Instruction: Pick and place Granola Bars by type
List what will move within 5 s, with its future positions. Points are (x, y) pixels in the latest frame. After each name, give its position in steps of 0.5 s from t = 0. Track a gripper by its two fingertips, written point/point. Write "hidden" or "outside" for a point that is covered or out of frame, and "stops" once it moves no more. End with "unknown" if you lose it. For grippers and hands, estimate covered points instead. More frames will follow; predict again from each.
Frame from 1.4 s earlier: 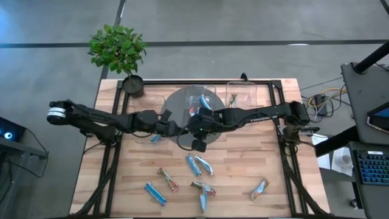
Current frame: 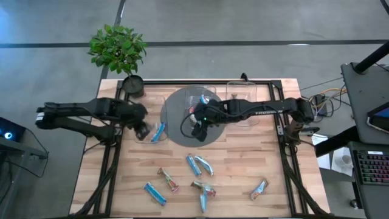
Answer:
blue and brown granola bar: (260, 189) (260, 189) (260, 189) (260, 189) (260, 189) hidden hidden hidden (243, 151) (242, 112) (243, 104)
robot's left gripper: (145, 124)/(146, 125) (147, 121)/(149, 124) (145, 127)/(147, 133) (144, 127)/(146, 133) (150, 128)/(151, 134) (153, 131)/(155, 137) (156, 131)/(157, 137) (158, 131)/(160, 136) (158, 131)/(159, 137) (156, 129)/(159, 133) (157, 124)/(162, 127)
robot's right gripper: (194, 126)/(199, 118) (194, 127)/(199, 119) (201, 134)/(205, 126) (226, 159)/(230, 151) (246, 186)/(255, 182) (257, 193)/(267, 193) (256, 189)/(265, 189) (251, 181)/(255, 180) (238, 151)/(239, 151) (247, 111)/(249, 111) (240, 104)/(242, 103)

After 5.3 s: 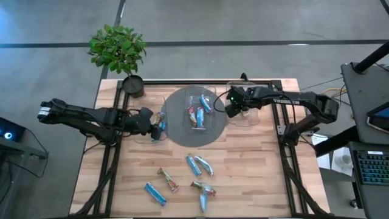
red and green granola bar: (168, 179) (168, 179) (168, 179) (168, 179) (169, 179) (171, 162) (174, 134) (184, 117) (199, 109) (203, 109) (204, 111)
robot's left gripper: (157, 127)/(162, 129) (153, 165)/(153, 171) (161, 172)/(159, 180) (167, 173)/(164, 180) (166, 172)/(163, 179) (164, 174)/(164, 177) (167, 148)/(168, 150) (183, 105)/(184, 104) (197, 104)/(199, 104) (190, 110)/(194, 112) (173, 114)/(176, 119)
robot's right gripper: (236, 107)/(242, 104) (227, 111)/(232, 105) (225, 118)/(229, 112) (224, 121)/(229, 115) (226, 123)/(230, 116) (227, 113)/(232, 107) (223, 105)/(229, 100) (222, 102)/(229, 97) (226, 101)/(233, 97) (226, 106)/(232, 101) (219, 129)/(224, 123)

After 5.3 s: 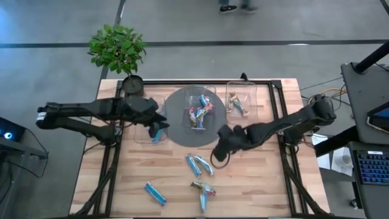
blue and silver granola bar: (204, 165) (204, 165) (204, 165) (214, 147) (231, 120) hidden (249, 115) stops
robot's left gripper: (166, 119)/(168, 123) (157, 124)/(159, 129) (155, 126)/(157, 129) (157, 124)/(159, 128) (161, 122)/(163, 126) (166, 126)/(168, 129) (175, 141)/(174, 147) (184, 156)/(180, 162) (194, 157)/(190, 163) (191, 158)/(187, 163) (193, 157)/(192, 159)
robot's right gripper: (216, 146)/(222, 140) (206, 167)/(211, 161) (206, 170)/(211, 165) (211, 160)/(211, 160) (243, 117)/(244, 116) (247, 114)/(250, 113) (231, 116)/(236, 112) (223, 144)/(228, 140) (218, 152)/(224, 148) (218, 152)/(224, 148) (219, 165)/(223, 161)

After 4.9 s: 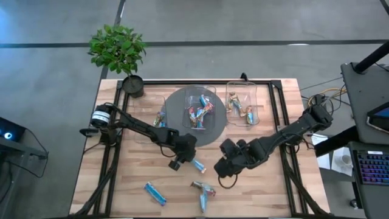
blue granola bar: (195, 163) (207, 158) (208, 157) (210, 157) (210, 157) (222, 136) (235, 116) (240, 109) (240, 112) (241, 115) (241, 116)
robot's left gripper: (192, 159)/(190, 161) (203, 153)/(202, 155) (204, 151)/(204, 153) (206, 151)/(205, 153) (206, 152)/(205, 154) (204, 136)/(204, 142) (190, 130)/(190, 137) (175, 129)/(177, 136) (160, 140)/(161, 146) (142, 170)/(138, 176) (148, 179)/(145, 185)
robot's right gripper: (220, 160)/(224, 156) (214, 166)/(219, 161) (209, 168)/(216, 161) (208, 164)/(215, 158) (211, 161)/(213, 159) (211, 155)/(213, 153) (236, 129)/(239, 128) (238, 109)/(242, 108) (227, 117)/(236, 113) (212, 153)/(219, 144) (203, 169)/(210, 161)

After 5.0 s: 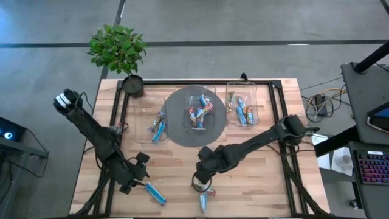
blue granola bar: (155, 193) (155, 193) (157, 191) (159, 182) (156, 154) (152, 129) (150, 117) stops
robot's left gripper: (148, 179)/(145, 185) (152, 188)/(149, 194) (154, 186)/(151, 192) (155, 179)/(154, 181) (152, 154)/(151, 156) (147, 122)/(148, 121) (147, 123)/(149, 123) (149, 126)/(152, 126) (150, 125)/(152, 127) (151, 128)/(152, 130) (151, 129)/(153, 131)
robot's right gripper: (203, 169)/(210, 161) (200, 171)/(206, 162) (200, 170)/(206, 161) (191, 163)/(196, 157) (177, 148)/(181, 139) (174, 132)/(179, 124) (176, 134)/(181, 125) (198, 149)/(203, 141) (208, 186)/(216, 179) (200, 200)/(210, 198) (196, 205)/(207, 204)

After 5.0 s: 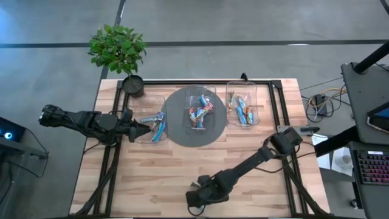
red and green granola bar: (203, 188) hidden hidden (202, 188) (202, 188) (202, 188) (202, 188) (201, 168) (199, 117) (202, 111) (207, 115)
robot's left gripper: (151, 129)/(153, 131) (151, 131)/(153, 134) (157, 141)/(157, 145) (167, 134)/(169, 138) (183, 143)/(182, 147) (191, 175)/(188, 181) (198, 181)/(196, 186) (198, 179)/(198, 182) (199, 126)/(200, 127) (197, 110)/(198, 110) (197, 107)/(200, 108)
robot's right gripper: (196, 205)/(207, 204) (197, 201)/(202, 201) (222, 160)/(225, 160) (242, 107)/(244, 107) (237, 111)/(245, 109) (229, 133)/(239, 128) (232, 148)/(243, 143) (231, 144)/(242, 140) (227, 132)/(238, 131) (226, 127)/(236, 127) (226, 132)/(236, 130)

